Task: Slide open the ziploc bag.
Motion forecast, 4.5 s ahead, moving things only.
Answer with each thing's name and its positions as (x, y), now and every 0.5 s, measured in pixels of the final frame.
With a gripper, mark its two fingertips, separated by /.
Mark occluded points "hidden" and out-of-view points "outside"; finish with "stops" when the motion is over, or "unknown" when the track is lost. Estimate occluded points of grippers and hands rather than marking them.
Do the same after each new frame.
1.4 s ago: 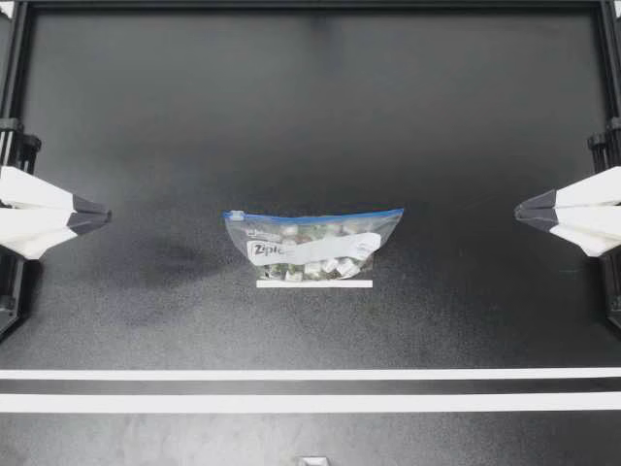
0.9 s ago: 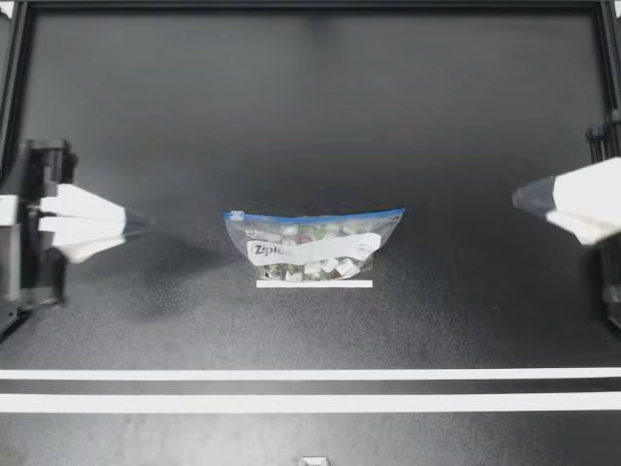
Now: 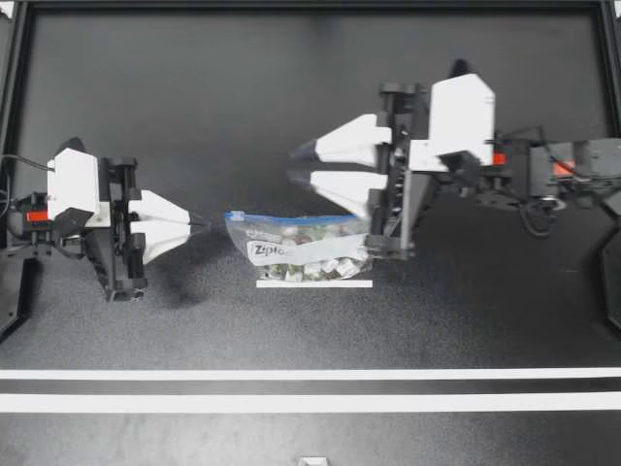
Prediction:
left gripper: (211, 223)/(211, 228) (223, 222)/(223, 229) (235, 220)/(236, 229) (241, 221)/(241, 229) (242, 223)/(243, 228) stops
right gripper: (290, 156)/(288, 176) (265, 170)/(260, 194) (240, 184)/(232, 213) (231, 195)/(224, 224) (233, 204)/(229, 229) (235, 211)/(232, 228) (234, 212)/(232, 224) (245, 217)/(244, 223) (298, 217)/(298, 223) (374, 211)/(374, 217)

